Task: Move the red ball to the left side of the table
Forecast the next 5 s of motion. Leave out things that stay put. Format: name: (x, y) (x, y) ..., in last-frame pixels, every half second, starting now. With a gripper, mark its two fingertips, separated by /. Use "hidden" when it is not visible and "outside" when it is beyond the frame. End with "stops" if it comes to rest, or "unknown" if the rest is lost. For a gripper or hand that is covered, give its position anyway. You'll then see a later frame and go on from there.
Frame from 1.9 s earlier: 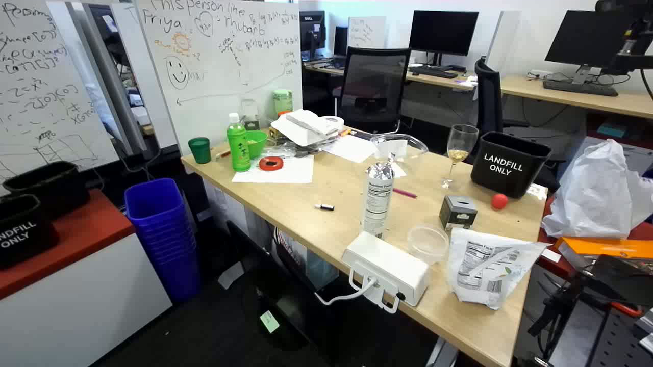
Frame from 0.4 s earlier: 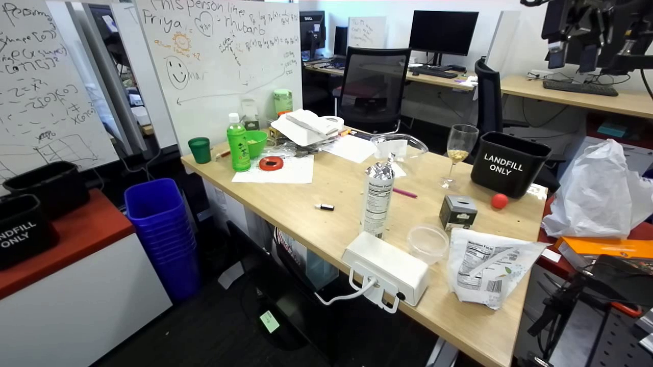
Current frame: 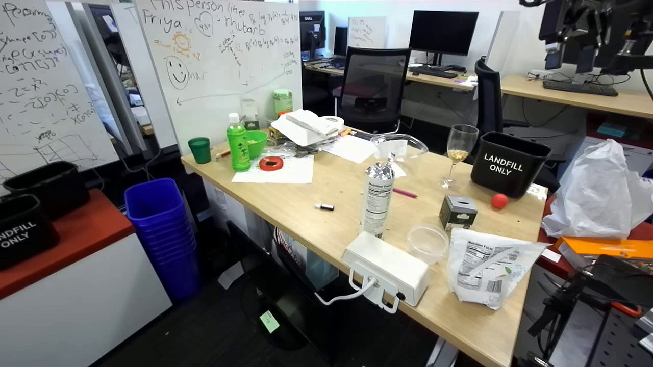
gripper: (581, 72)/(554, 69) (542, 103)/(508, 98) (542, 107)/(508, 101) (525, 139)/(489, 132) (518, 153)/(482, 146) (506, 170)/(469, 160) (484, 185)/(450, 174) (483, 186)/(449, 174) (487, 184)/(455, 171) (504, 189)/(476, 175) (508, 192)/(482, 178)

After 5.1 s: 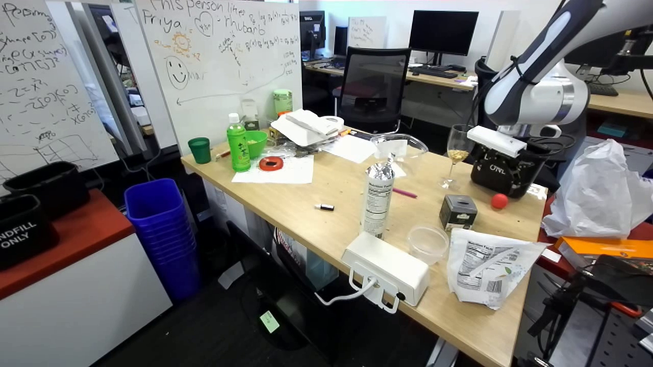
gripper: (508, 192)/(482, 178) (509, 195)/(483, 180) (507, 198)/(485, 184) (504, 199)/(484, 185) (504, 198)/(484, 184) (505, 199)/(485, 185) (512, 206)/(493, 192) (503, 209)/(490, 198) (501, 205)/(493, 197) (509, 206)/(501, 198) (513, 204)/(503, 196)

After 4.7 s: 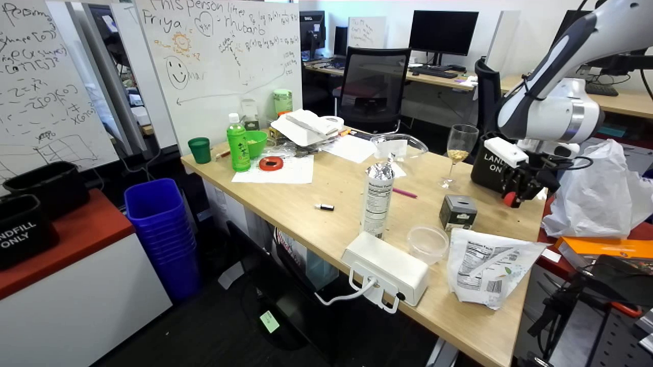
red ball: (512, 199) (501, 197) (490, 195) (467, 182) (450, 180) (446, 179) (434, 175) (416, 182) (408, 198) (404, 204) (403, 207)
gripper: (515, 205)/(506, 197) (508, 205)/(497, 196) (493, 202)/(480, 193) (471, 186)/(457, 176) (452, 189)/(438, 179) (452, 188)/(438, 179) (437, 179)/(423, 170) (420, 189)/(406, 183) (412, 204)/(399, 198) (410, 212)/(396, 207) (415, 212)/(394, 205)

